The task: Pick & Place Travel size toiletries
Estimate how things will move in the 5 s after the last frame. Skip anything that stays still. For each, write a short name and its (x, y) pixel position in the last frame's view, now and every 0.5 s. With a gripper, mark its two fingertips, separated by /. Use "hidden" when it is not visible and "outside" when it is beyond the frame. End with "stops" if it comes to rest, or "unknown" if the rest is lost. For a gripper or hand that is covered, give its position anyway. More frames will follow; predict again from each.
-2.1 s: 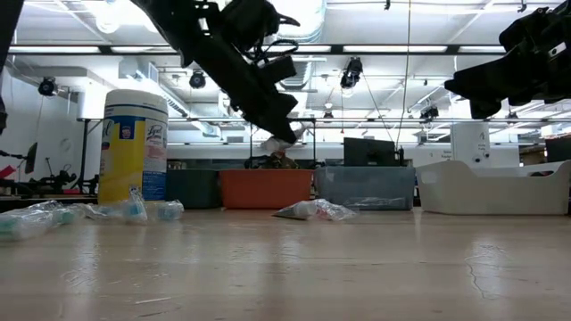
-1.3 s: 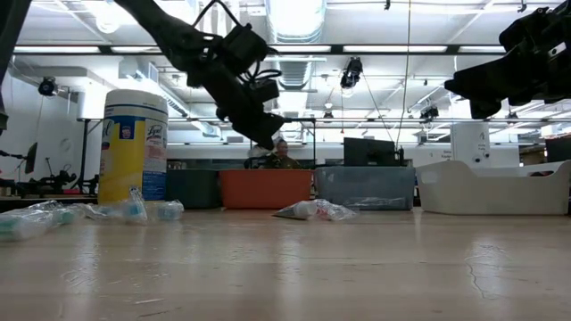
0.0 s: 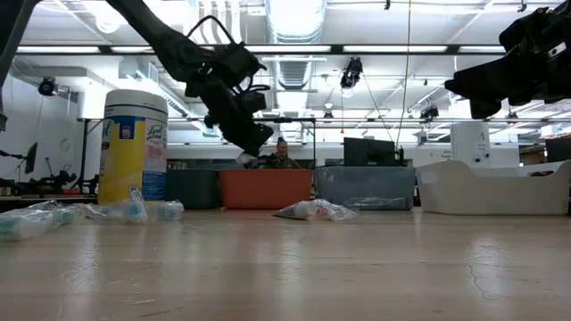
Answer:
travel toothpaste tube: (295, 211) (295, 211) (295, 211) (295, 211) (295, 211) (295, 211) (295, 211) (295, 211) (295, 211) (293, 211) (283, 210)
robot's left gripper: (251, 148)/(254, 150) (252, 154)/(255, 156) (249, 153)/(258, 158) (276, 138)/(284, 140) (312, 113)/(311, 115) (314, 111)/(313, 112) (303, 137)/(299, 139) (311, 151)/(305, 154) (312, 181)/(304, 189) (312, 192)/(304, 201) (301, 200)/(302, 203)

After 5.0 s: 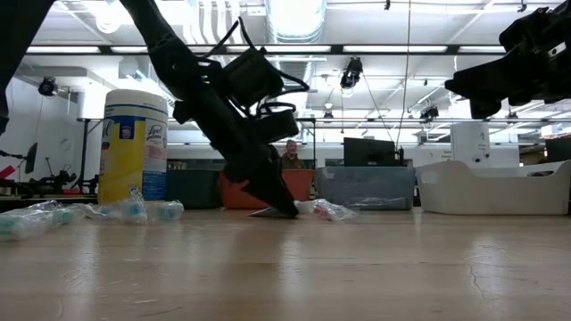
travel toothpaste tube: (284, 210) (278, 210) (285, 198) (294, 187) (305, 167) (304, 138) (290, 119) (272, 124) (262, 134) (260, 153) (258, 166)
robot's left gripper: (301, 200)/(302, 203) (294, 200)/(299, 203) (295, 195)/(299, 198) (305, 183)/(310, 184) (324, 154)/(328, 156) (320, 117)/(325, 115) (301, 98)/(308, 97) (280, 111)/(287, 111) (264, 122)/(271, 123) (265, 143)/(272, 144) (259, 161)/(265, 162)

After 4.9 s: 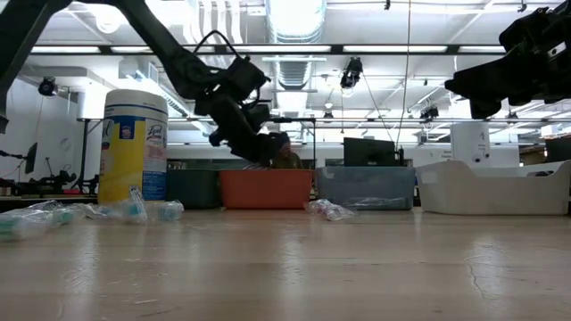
yellow Lysol wipes canister: (134, 152) (134, 152) (134, 152) (134, 152) (134, 152) (134, 152) (134, 152) (145, 152) (206, 152) (219, 152) (251, 152)
robot's left gripper: (260, 158)/(267, 160) (257, 162)/(265, 163) (263, 144)/(274, 144) (269, 95)/(278, 93) (193, 60)/(205, 62) (155, 73)/(161, 75) (114, 95)/(114, 95) (113, 138)/(113, 138) (155, 162)/(155, 162) (185, 154)/(185, 154) (216, 150)/(216, 150)

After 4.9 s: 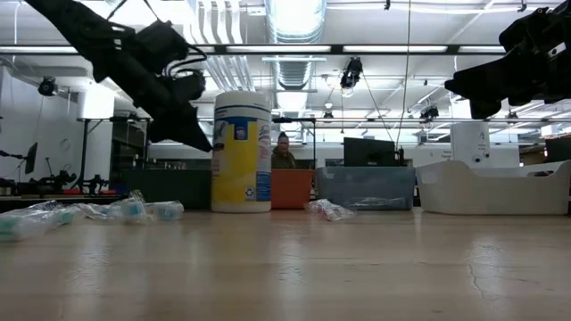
yellow Lysol wipes canister: (242, 152) (288, 152) (305, 152) stops
red toothbrush in clear wrapper: (329, 210) (327, 210) (320, 210) (320, 210) (320, 210) (320, 210) (319, 210) (317, 210) (331, 196) (334, 152) (321, 101)
robot's left gripper: (207, 146)/(207, 146) (256, 148)/(257, 148) (290, 124)/(290, 123) (301, 105)/(305, 103) (333, 167)/(347, 166) (313, 174)/(329, 177) (310, 198)/(326, 200) (310, 201)/(319, 202) (316, 188)/(319, 188) (320, 142)/(323, 142) (304, 62)/(307, 60)

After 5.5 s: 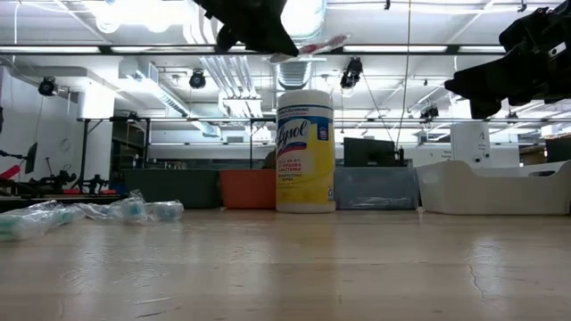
red toothbrush in clear wrapper: (309, 49) (290, 78) (255, 103) (226, 116) (209, 124) (190, 136) (186, 142) (180, 151) hidden hidden hidden
robot's left gripper: (286, 45)/(289, 44) (270, 72)/(272, 71) (251, 101)/(253, 100) (204, 123)/(206, 122) (187, 132)/(190, 132) (177, 138)/(180, 139) (172, 143)/(174, 144) (170, 151)/(173, 152) (167, 155)/(172, 158) (171, 147)/(179, 150) (194, 142)/(201, 143)

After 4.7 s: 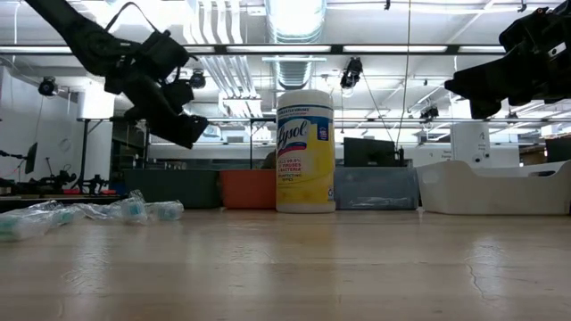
teal toothbrush in clear wrapper: (132, 211) (132, 211) (132, 211) (132, 211) (132, 211) (132, 211) (133, 211) (137, 211) (137, 211) (147, 210) (157, 210)
robot's left gripper: (179, 143)/(187, 145) (201, 139)/(207, 141) (208, 142)/(210, 142) (188, 155)/(187, 154) (152, 181)/(146, 182) (145, 203)/(138, 205) (154, 201)/(148, 203) (167, 190)/(161, 193) (167, 204)/(161, 208) (177, 216)/(171, 221) (179, 205)/(178, 205)

